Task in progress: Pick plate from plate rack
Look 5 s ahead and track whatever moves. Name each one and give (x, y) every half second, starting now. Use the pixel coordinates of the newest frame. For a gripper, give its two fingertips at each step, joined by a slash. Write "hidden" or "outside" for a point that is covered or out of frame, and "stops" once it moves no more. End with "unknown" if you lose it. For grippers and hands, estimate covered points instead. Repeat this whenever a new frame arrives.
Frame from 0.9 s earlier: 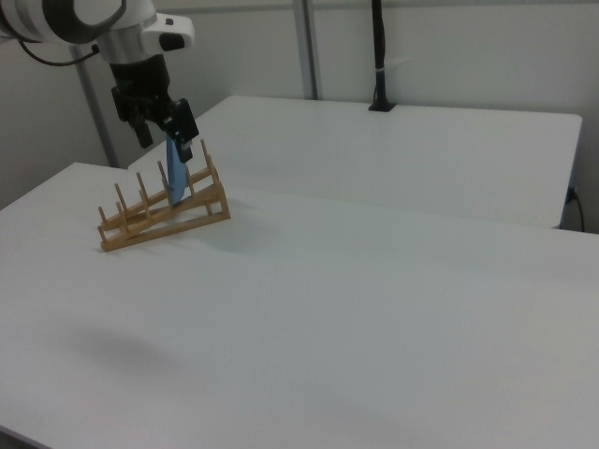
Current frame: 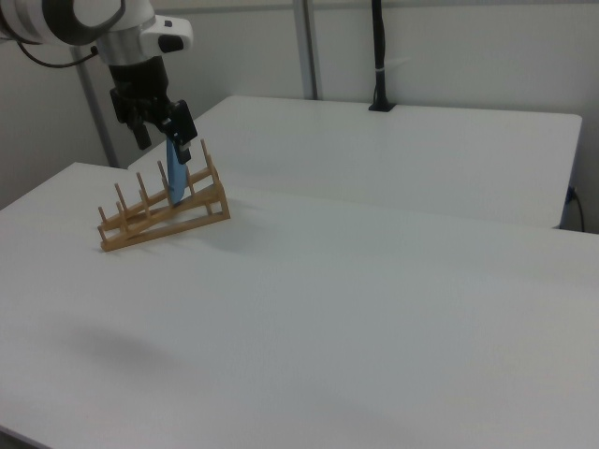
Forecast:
blue plate: (176, 163) (176, 163) (176, 163) (176, 163) (176, 163) (176, 160) (175, 155) (172, 142) (160, 108) (159, 141) (162, 199)
gripper: (183, 160)/(147, 148) (189, 164)/(142, 161) (193, 152)/(144, 153) (192, 116)/(154, 116) (186, 135)/(157, 134) (186, 147)/(162, 145) (191, 155)/(173, 154) (179, 151)/(177, 151) (164, 111)/(162, 110) (139, 108)/(136, 108) (148, 164)/(145, 163)

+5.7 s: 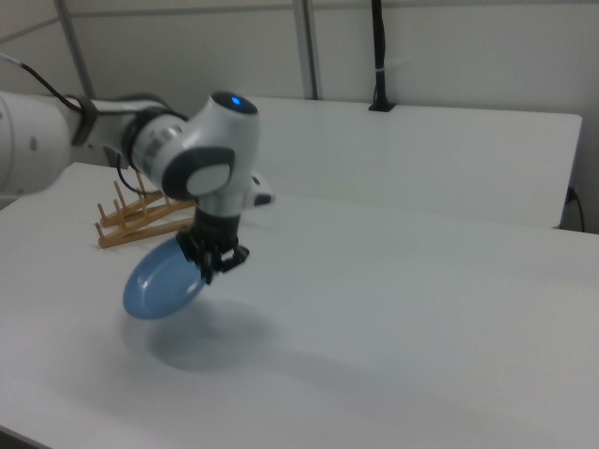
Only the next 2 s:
blue plate: (167, 277) (177, 293) (187, 309) (190, 313) (190, 313)
gripper: (208, 281)/(204, 280) (231, 322)/(228, 321) (256, 288)/(230, 276) (197, 175)/(160, 151) (159, 165)/(127, 147)

